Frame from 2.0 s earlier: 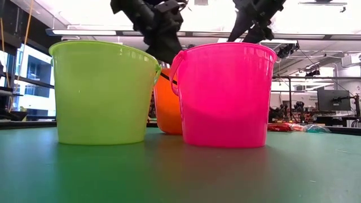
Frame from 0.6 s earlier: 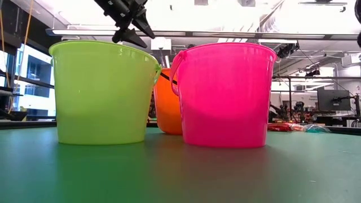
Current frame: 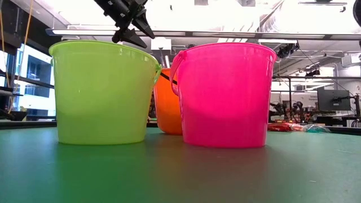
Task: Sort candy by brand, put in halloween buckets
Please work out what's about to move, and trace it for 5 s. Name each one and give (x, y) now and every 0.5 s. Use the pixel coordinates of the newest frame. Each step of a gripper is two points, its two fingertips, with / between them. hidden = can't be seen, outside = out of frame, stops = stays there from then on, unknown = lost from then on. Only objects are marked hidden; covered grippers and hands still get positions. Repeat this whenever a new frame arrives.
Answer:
robot's left gripper: (146, 42)/(154, 33) (146, 42)/(153, 33) (146, 42)/(153, 33) (146, 42)/(153, 33) (142, 30)/(149, 21) (139, 20)/(146, 9) (141, 3)/outside outside outside outside outside
robot's right gripper: outside outside outside outside outside (244, 31)/(244, 31) (191, 62)/(192, 65) (192, 44)/(198, 57) (221, 52)/(225, 60) (224, 56)/(228, 63) (225, 57)/(229, 64)

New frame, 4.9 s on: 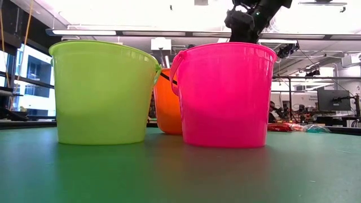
robot's left gripper: outside outside outside outside (192, 56)/(193, 55) (177, 57)/(181, 50) (170, 47)/(176, 38) (171, 49)/(176, 40) (169, 49)/(174, 41) (143, 23)/(149, 16) (140, 31)/(146, 22)
robot's right gripper: (225, 57)/(229, 64) (225, 57)/(229, 64) (225, 57)/(229, 64) (225, 52)/(230, 61) (239, 43)/(246, 53) (265, 52)/(274, 66) outside outside outside (329, 49)/(331, 50) (201, 45)/(203, 49)

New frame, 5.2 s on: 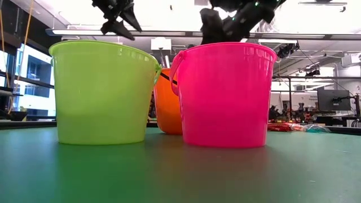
teal candy in clear wrapper: (316, 129) (316, 129) (316, 129) (316, 129) (316, 129) (316, 129) (316, 129) (316, 129) (316, 129) (312, 125) (306, 119)
robot's left gripper: (134, 36)/(140, 28) (90, 76)/(101, 78) (68, 114)/(81, 119) (74, 122)/(79, 123) (111, 77)/(111, 77) (172, 38)/(173, 36) (177, 52)/(184, 40) (142, 71)/(152, 61) (138, 68)/(147, 58) (130, 40)/(137, 28) (113, 10)/outside
robot's right gripper: (193, 64)/(199, 72) (190, 39)/(198, 54) (192, 37)/(200, 52) (195, 41)/(204, 55) (200, 37)/(209, 51) (219, 24)/(229, 36) (226, 32)/(237, 42) (269, 92)/(286, 93) (296, 125)/(312, 119) (306, 132)/(311, 129) (264, 92)/(265, 92)

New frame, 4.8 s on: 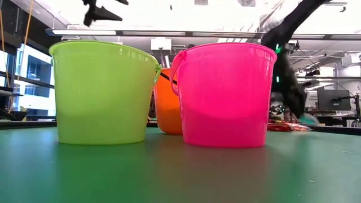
red candy in clear wrapper: (299, 127) (299, 127) (299, 127) (299, 127) (299, 127) (299, 127) (299, 127) (300, 127) (302, 127) (297, 116) hidden
robot's left gripper: (122, 15)/(128, 0) (118, 15)/(125, 2) (124, 19)/(131, 6) (121, 25)/(128, 12) (119, 27)/(126, 15) (119, 29)/(125, 17) (116, 31)/(124, 21) (111, 38)/(119, 28) (101, 46)/(109, 35) stops
robot's right gripper: (301, 117)/(301, 117) (208, 40)/(208, 40) (188, 49)/(195, 58) (237, 74)/(252, 75) (285, 114)/(302, 112) (296, 123)/(313, 124) (294, 125)/(309, 127) (295, 128)/(307, 130) (303, 133)/(309, 133) (297, 118)/(298, 118) (239, 83)/(239, 83)

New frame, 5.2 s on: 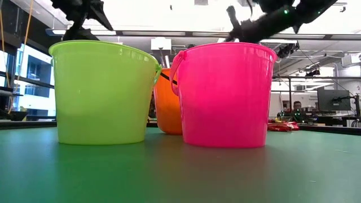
robot's left gripper: (104, 41)/(112, 26) outside outside outside outside outside outside outside (168, 8)/(168, 8) (184, 56)/(189, 49) (158, 25)/(163, 11)
robot's right gripper: (210, 54)/(211, 55) (191, 52)/(195, 60) (188, 27)/(195, 45) (193, 28)/(200, 43) (198, 37)/(206, 50) (201, 42)/(209, 54) (204, 46)/(212, 57) (217, 20)/(223, 33) (222, 4)/(229, 22) (229, 13)/(238, 29) outside

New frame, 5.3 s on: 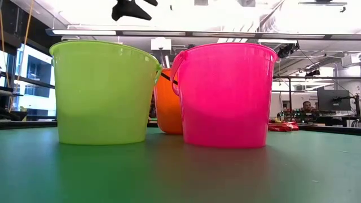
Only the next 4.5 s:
teal candy in clear wrapper: hidden hidden hidden hidden (241, 22) (184, 41) hidden hidden hidden hidden
robot's left gripper: (151, 13)/outside (151, 1)/outside (151, 1)/outside (150, 3)/outside outside outside outside stops
robot's right gripper: outside outside outside outside (218, 19)/(218, 19) (183, 56)/(190, 65) (198, 37)/(204, 57) outside outside outside

